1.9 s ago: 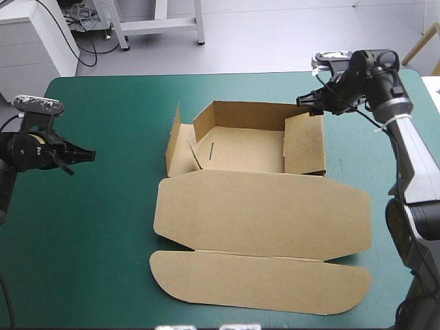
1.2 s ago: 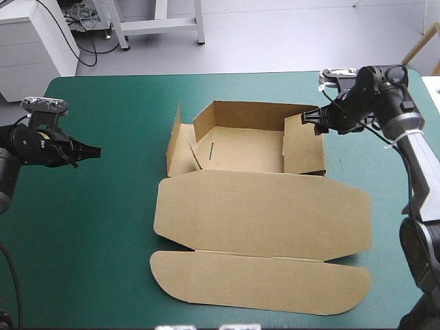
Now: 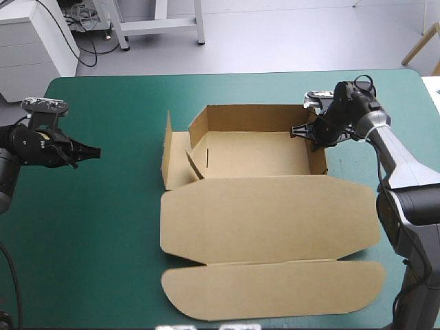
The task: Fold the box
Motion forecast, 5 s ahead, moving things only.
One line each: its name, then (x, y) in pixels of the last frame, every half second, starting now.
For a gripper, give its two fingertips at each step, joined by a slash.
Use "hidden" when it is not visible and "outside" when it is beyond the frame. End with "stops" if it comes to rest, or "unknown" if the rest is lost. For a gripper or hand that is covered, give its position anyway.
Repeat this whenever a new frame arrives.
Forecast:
brown cardboard box: (265, 213) (276, 219) (270, 202) (260, 195) (232, 204) (210, 210) (205, 214) (199, 218) (188, 223) (189, 225) (208, 229)
left gripper: (82, 154)/(52, 151) (81, 155)/(51, 153) (119, 148)/(115, 142) (143, 132)/(141, 127) (151, 141)/(150, 135) (152, 149)/(152, 144) (149, 164)/(145, 159) (142, 168)/(128, 168) (122, 174)/(109, 175) (122, 177)/(113, 177) (144, 176)/(136, 176)
right gripper: (313, 151)/(322, 148) (317, 154)/(325, 151) (317, 131)/(326, 129) (309, 123)/(320, 122) (275, 131)/(285, 130) (248, 136)/(258, 135) (241, 141)/(251, 141) (240, 145)/(250, 145) (235, 151)/(245, 149) (235, 153)/(245, 152) (257, 158)/(266, 157)

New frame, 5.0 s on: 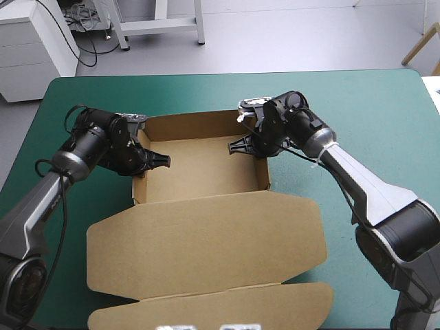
brown cardboard box: (206, 228) (222, 233) (232, 234) (232, 234) (233, 232) (233, 234) (233, 234) (233, 234) (233, 234) (254, 227) (293, 214)
left gripper: (142, 176)/(134, 176) (162, 179)/(154, 178) (175, 180)/(166, 179) (178, 177)/(169, 176) (186, 171)/(162, 167) (169, 121)/(143, 117) (144, 118)/(112, 112) (124, 182)/(94, 169) (114, 245)/(82, 227) (109, 276)/(75, 257) (107, 284)/(72, 263)
right gripper: (256, 157)/(265, 156) (274, 167)/(283, 165) (285, 172)/(294, 170) (287, 174)/(296, 172) (283, 159)/(303, 157) (286, 140)/(306, 139) (282, 143)/(303, 143) (282, 157)/(301, 157) (284, 163)/(297, 162) (309, 160)/(319, 159) (352, 151)/(361, 150)

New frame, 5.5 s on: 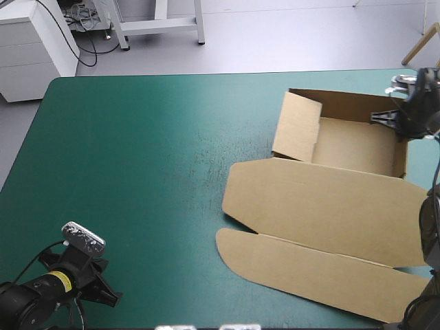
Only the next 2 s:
brown cardboard box: (335, 200) (361, 206) (387, 212) (390, 211) (390, 211)
right gripper: (399, 142)/(408, 140) outside outside outside (415, 185)/(439, 192)

